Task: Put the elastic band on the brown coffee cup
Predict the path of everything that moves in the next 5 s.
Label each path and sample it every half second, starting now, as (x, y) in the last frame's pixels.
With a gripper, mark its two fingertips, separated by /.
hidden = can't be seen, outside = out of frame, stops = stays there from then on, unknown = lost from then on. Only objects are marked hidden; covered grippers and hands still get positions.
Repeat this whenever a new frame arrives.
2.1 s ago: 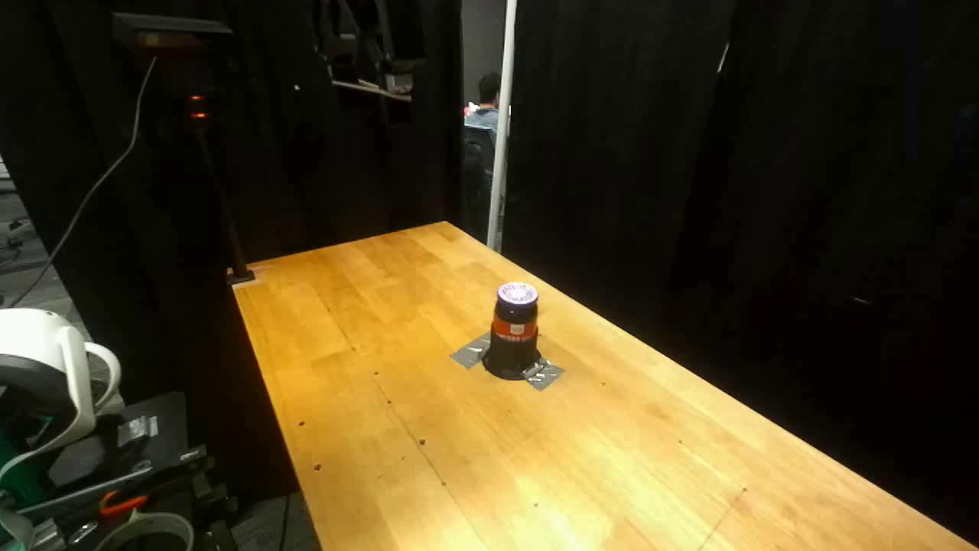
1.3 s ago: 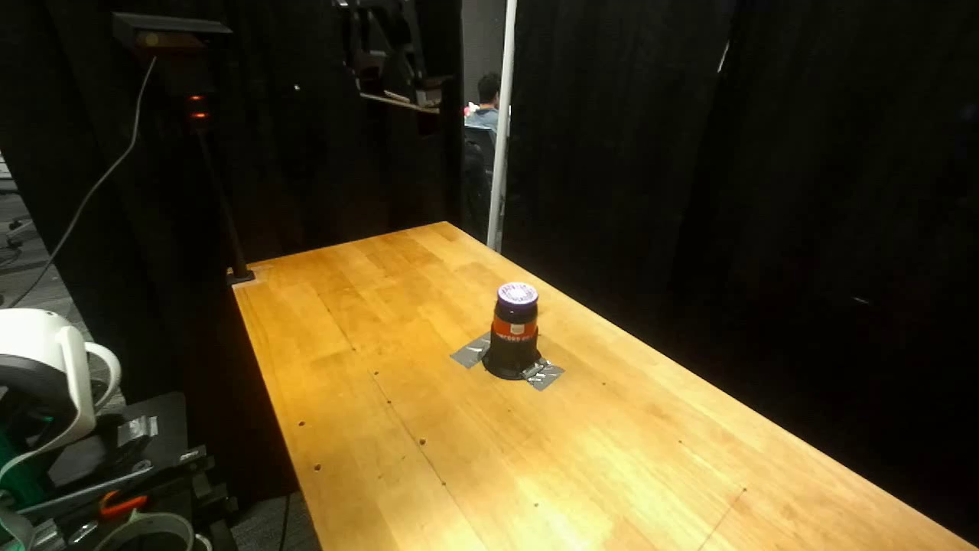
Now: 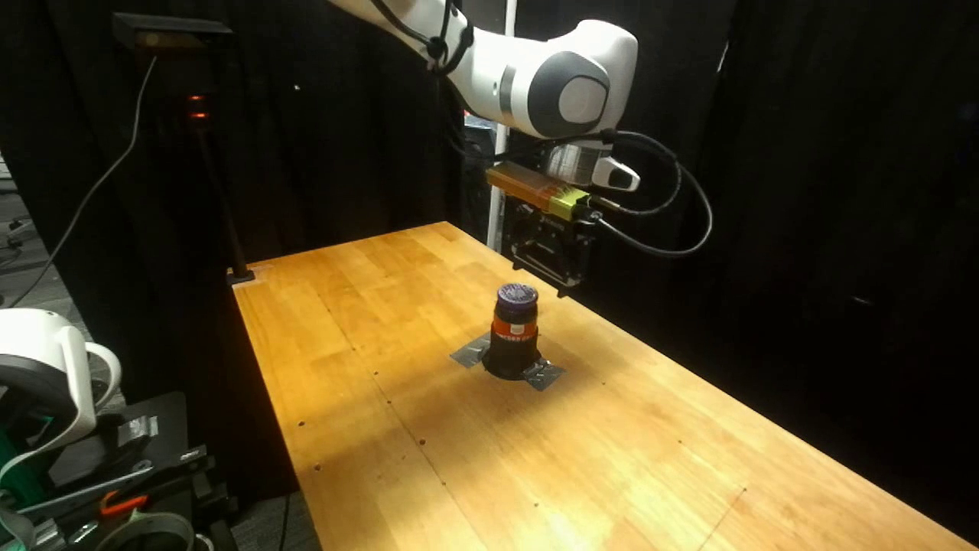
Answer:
thin tan elastic band: (540, 274) (536, 278) (530, 288) (523, 293) (515, 296) (509, 299) (503, 303) (499, 308) (499, 311) stops
gripper: (562, 297)/(520, 271) (558, 300)/(518, 274) (550, 309)/(511, 284) (545, 315)/(507, 292) (531, 319)/(494, 295) (522, 323)/(486, 299) (519, 323)/(483, 299) (507, 333)/(471, 307) (493, 336)/(475, 323) (487, 336)/(480, 331) (492, 339)/(484, 333)

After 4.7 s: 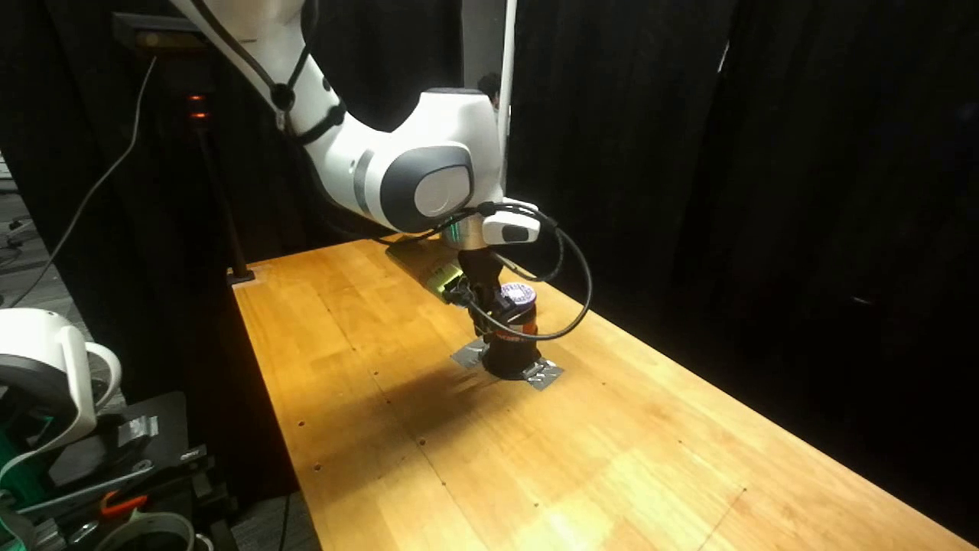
gripper: (489, 339)/(480, 332) (494, 338)/(487, 331) (504, 328)/(496, 322) (489, 327)/(481, 321) (488, 325)/(481, 319) (486, 326)/(481, 319) (491, 314)/(486, 307) (495, 310)/(489, 303) (504, 306)/(499, 300) (528, 284)/(522, 279) (503, 323)/(497, 318)

